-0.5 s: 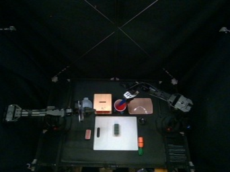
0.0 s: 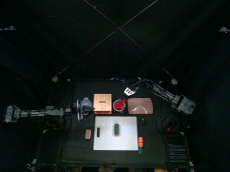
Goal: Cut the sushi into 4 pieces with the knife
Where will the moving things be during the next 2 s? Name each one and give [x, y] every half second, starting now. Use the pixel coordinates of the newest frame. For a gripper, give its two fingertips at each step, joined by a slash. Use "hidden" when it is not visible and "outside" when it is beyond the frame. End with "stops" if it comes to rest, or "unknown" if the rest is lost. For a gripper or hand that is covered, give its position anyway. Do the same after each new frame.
red knife: [123, 102] [121, 107] [116, 116] [112, 117] [112, 117]
left gripper: [95, 108]/[95, 109] [92, 107]/[92, 110] [94, 111]/[95, 119] [101, 113]/[102, 122] [104, 114]/[106, 121]
right gripper: [125, 97]/[127, 98] [128, 104]/[128, 106] [125, 116]/[125, 117] [121, 117]/[121, 118] [121, 116]/[121, 118]

